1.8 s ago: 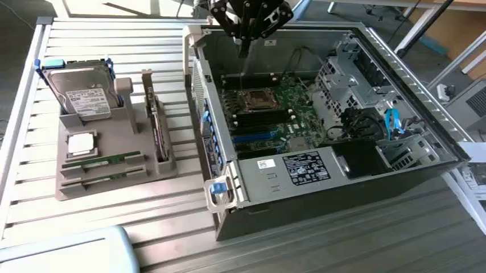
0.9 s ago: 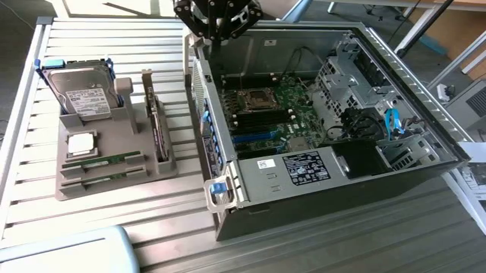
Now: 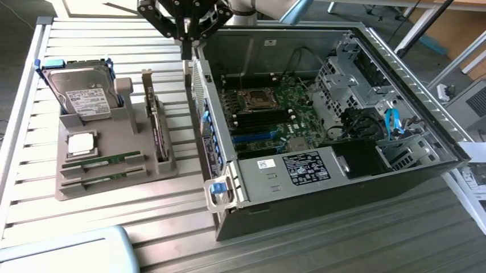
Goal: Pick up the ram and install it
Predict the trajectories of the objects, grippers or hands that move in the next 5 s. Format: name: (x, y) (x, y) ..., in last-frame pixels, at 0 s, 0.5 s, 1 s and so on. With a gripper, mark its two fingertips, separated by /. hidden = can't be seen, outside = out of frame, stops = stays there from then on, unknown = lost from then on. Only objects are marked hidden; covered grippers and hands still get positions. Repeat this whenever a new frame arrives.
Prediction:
black robot gripper: (184, 60)/(189, 60) (167, 60)/(173, 60) (150, 61)/(156, 61) (133, 62)/(139, 62) (115, 64)/(121, 63) (99, 65)/(106, 64) (95, 68)/(101, 67) (94, 75)/(101, 74) (94, 86)/(101, 85) (93, 97)/(100, 96) (93, 104)/(100, 103)

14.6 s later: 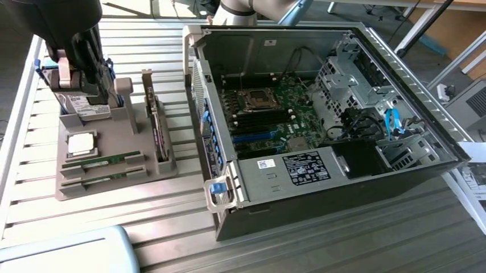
black robot gripper: (98, 104)/(99, 101) (97, 107)/(98, 104) (96, 110)/(97, 107) (95, 113)/(96, 110) (93, 116)/(94, 113) (92, 121)/(93, 118) (93, 126)/(94, 122) (95, 129)/(95, 125) (97, 132)/(97, 128) (98, 135)/(98, 131) (99, 138)/(99, 134)

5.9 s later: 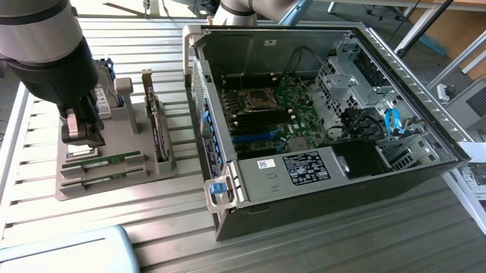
black robot gripper: (96, 146)/(96, 143) (98, 151)/(98, 147) (99, 156)/(99, 152) (100, 161)/(100, 157) (102, 166)/(102, 163) (104, 173)/(104, 169) (105, 176)/(105, 172) (107, 179)/(106, 175) (108, 181)/(107, 177) stops

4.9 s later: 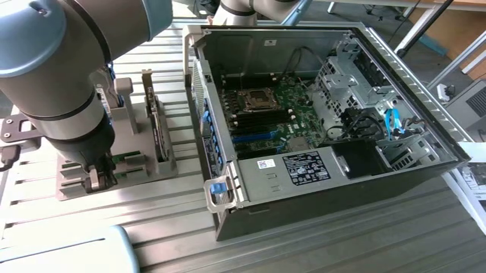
green RAM stick: (103, 178) (103, 178) (103, 178) (103, 178) (103, 178) (103, 178) (103, 178) (102, 176) (100, 173) (97, 169) (94, 165)
black robot gripper: (109, 185)/(109, 180) (109, 184)/(108, 178) (109, 183)/(108, 177) (109, 181)/(108, 176) (109, 181)/(108, 177) (109, 180)/(109, 177) (109, 180)/(108, 177) (108, 178)/(107, 175) (106, 175)/(105, 172) (104, 171)/(103, 168) (102, 168)/(101, 165)

